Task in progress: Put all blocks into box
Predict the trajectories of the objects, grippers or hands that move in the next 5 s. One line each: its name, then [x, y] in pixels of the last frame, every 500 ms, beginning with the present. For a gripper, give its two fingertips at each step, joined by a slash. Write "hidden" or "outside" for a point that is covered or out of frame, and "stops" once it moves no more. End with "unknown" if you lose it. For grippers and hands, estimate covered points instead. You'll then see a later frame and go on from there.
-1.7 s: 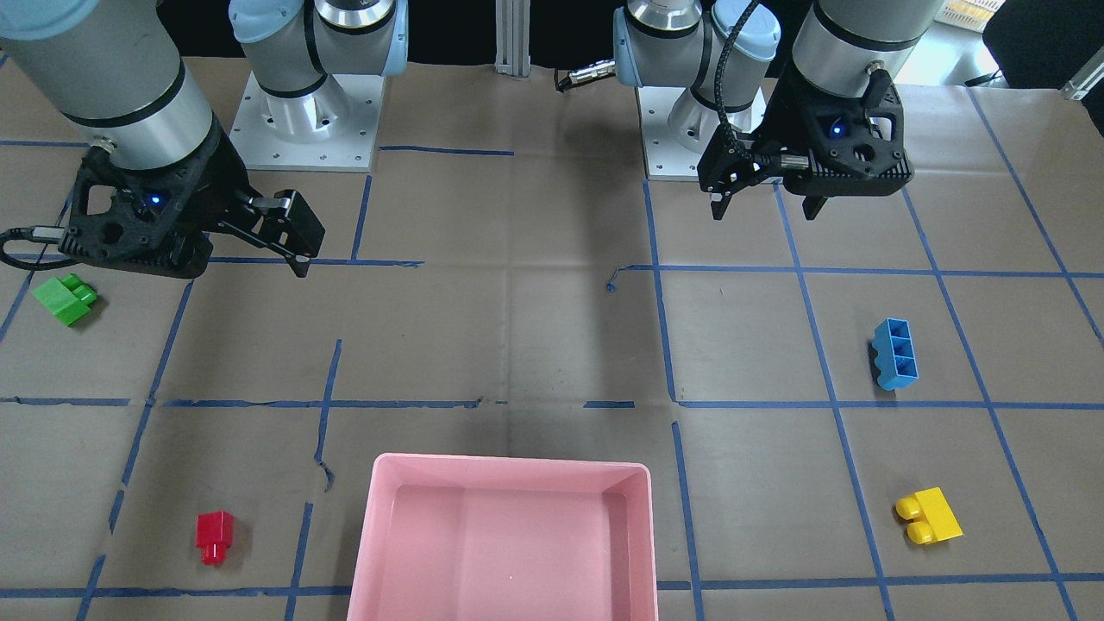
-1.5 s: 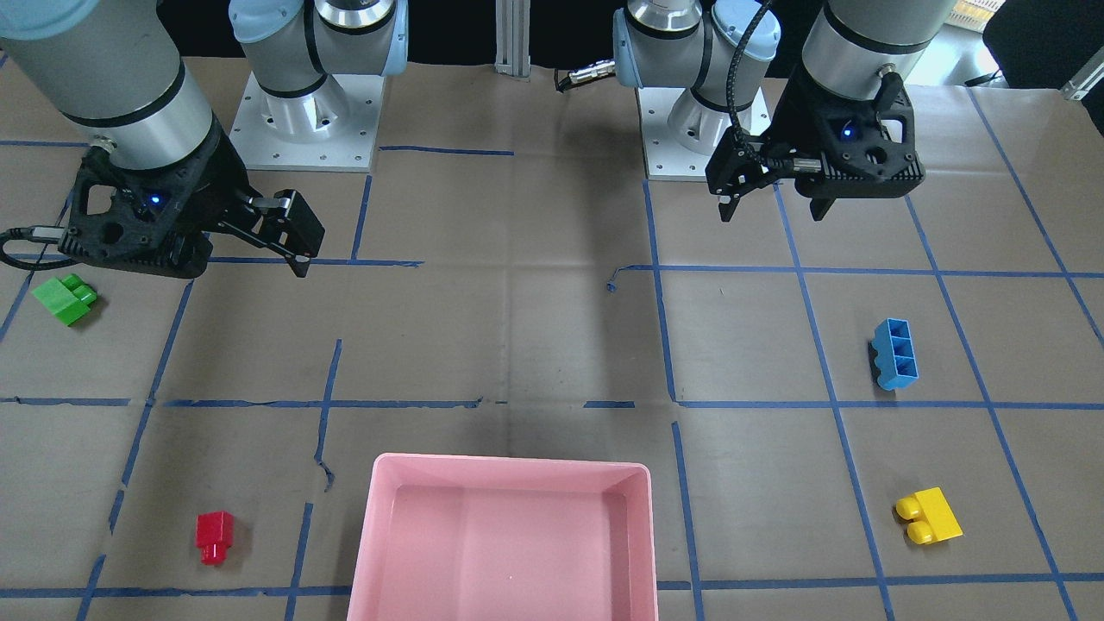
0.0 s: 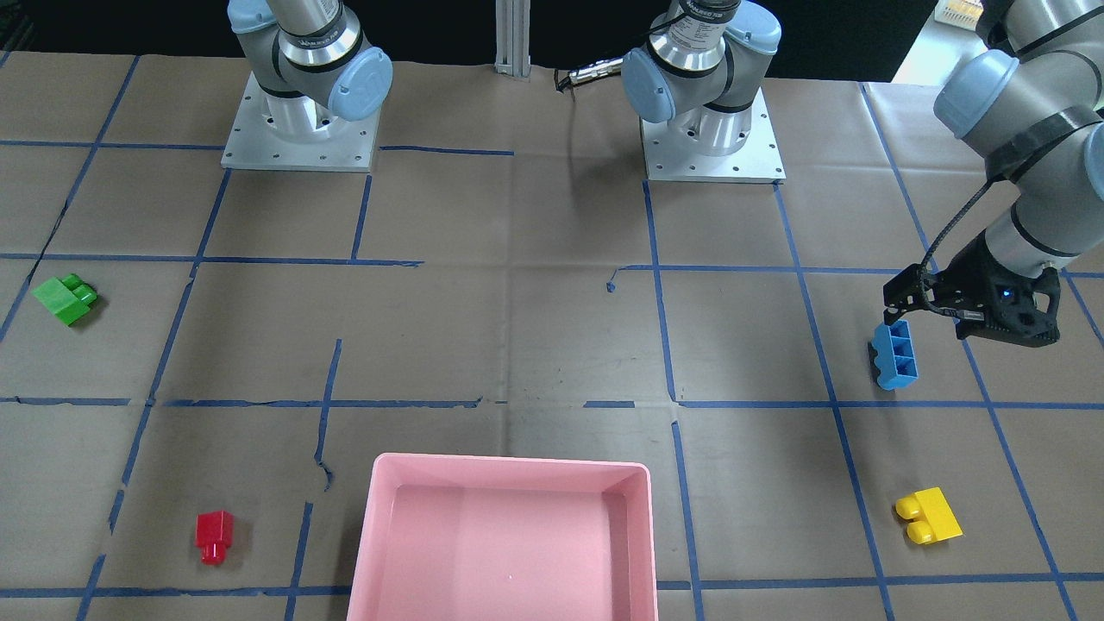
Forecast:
blue block: [894, 354] [894, 354] [887, 362] [881, 371] [842, 396] [714, 463] [608, 520] [579, 537] [566, 545] stops
green block: [66, 298] [66, 298] [66, 298] [66, 298] [66, 298] [66, 298] [65, 298] [62, 298] [42, 308] [6, 325] [25, 373]
robot's left gripper: [953, 336]/[888, 322] [939, 357]/[881, 341] [918, 365]/[865, 349] [901, 368]/[874, 359] [868, 395]/[844, 386] [746, 458]/[719, 444] [612, 527]/[586, 506] [594, 550]/[554, 514] [723, 556]/[650, 510] [906, 526]/[828, 497] [966, 509]/[891, 501]
robot's right gripper: outside outside [1, 225]/outside [61, 253]/[4, 293] [88, 266]/[32, 304] [92, 276]/[37, 314] [99, 280]/[46, 317] [91, 288]/[55, 312] [60, 297]/[18, 319] [20, 319]/outside [39, 362]/outside

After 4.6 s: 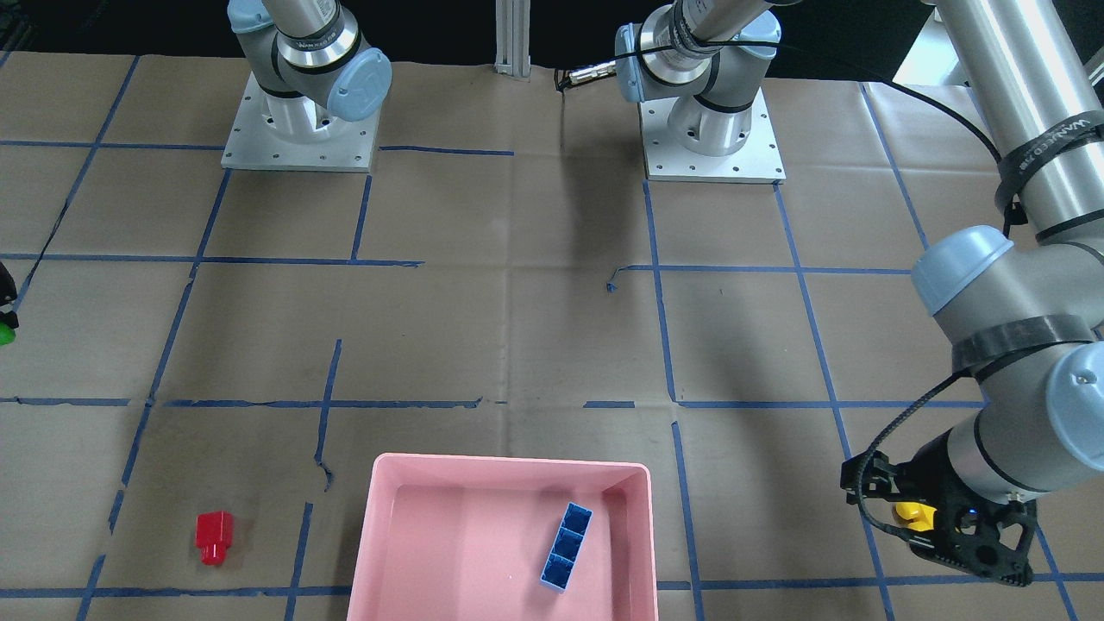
green block: [0, 328] [30, 382] [163, 452] [351, 530] [441, 565] [464, 572] [483, 578] stops
yellow block: [928, 516] [928, 516] [929, 517] [931, 520] [932, 524] [932, 530] [897, 540] [741, 566] [611, 568] [601, 589] [607, 602]
robot's left gripper: [924, 522]/[845, 496] [964, 508]/[891, 504] [959, 508]/[896, 515] [965, 505]/[905, 513] [955, 508]/[896, 515] [939, 513]/[896, 518] [925, 530]/[883, 531] [778, 566]/[728, 548] [620, 558]/[576, 529] [614, 555]/[548, 509] [635, 484]/[565, 441]
robot's right gripper: [17, 326]/outside [55, 373]/outside [214, 452]/[148, 465] [405, 532]/[347, 537] [482, 561]/[425, 563] [480, 558]/[396, 560] [386, 534]/[294, 530] [256, 543]/[160, 544] [224, 561]/[134, 571] [243, 560]/[162, 574] [253, 540]/[181, 552]

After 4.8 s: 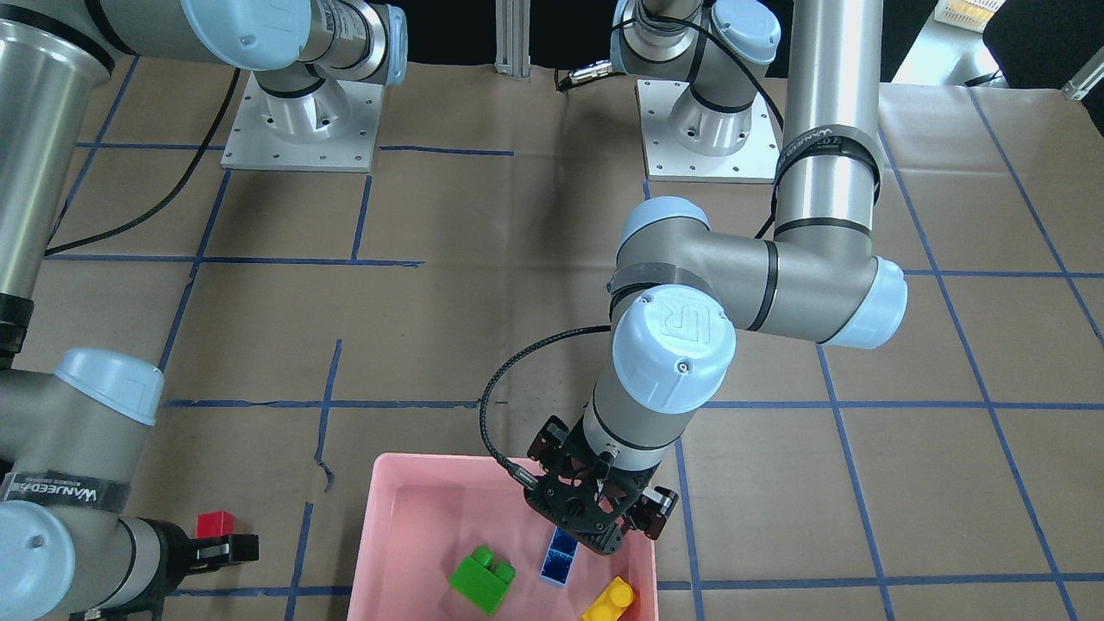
red block: [214, 536] [214, 536] [192, 550] [159, 571] [250, 567] [348, 562] [425, 559] [427, 565] [419, 561] [411, 555] [411, 555]
robot's left gripper: [619, 526]/[552, 480] [660, 439]/[586, 398] [713, 342]/[627, 309] [751, 273]/[659, 250] [778, 214]/[690, 197] [797, 190]/[711, 177] stops
robot's right gripper: [249, 553]/[172, 567] [251, 533]/[189, 542] [228, 543]/[201, 547] [185, 568]/[153, 572] [249, 560]/[214, 560] [401, 547]/[370, 544] [439, 557]/[404, 553] [460, 561]/[381, 551] [459, 555]/[378, 557] [405, 540]/[317, 541] [324, 431]/[229, 432]

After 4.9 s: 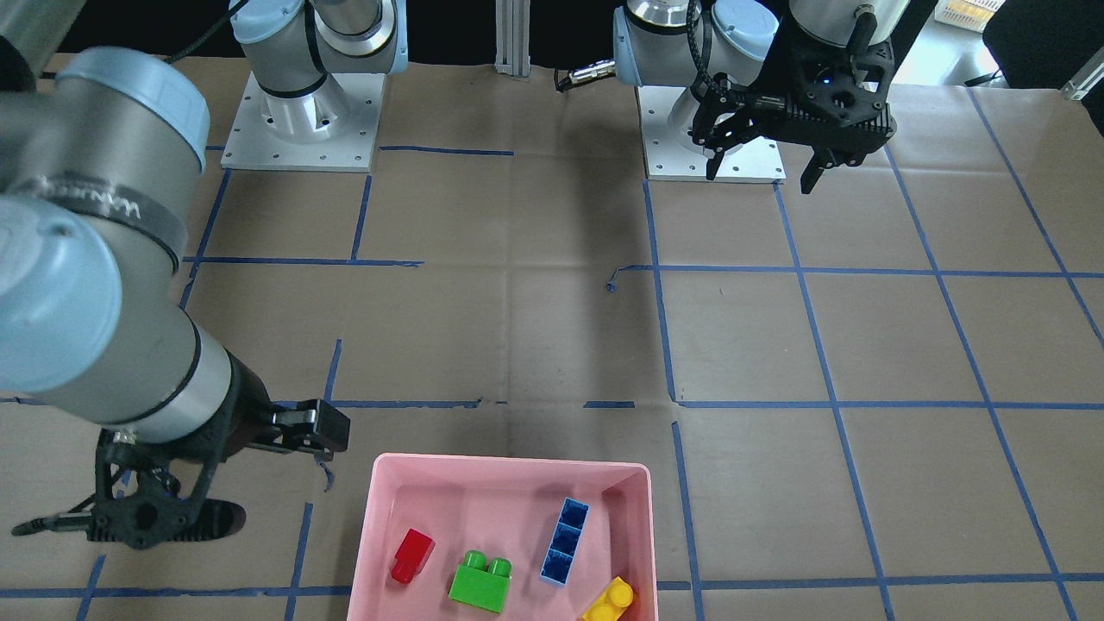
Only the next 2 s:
robot's right gripper: [331, 451]/[236, 451] [319, 312]/[226, 310] [324, 250]/[235, 247] [313, 253]/[223, 248] [312, 254]/[223, 249]

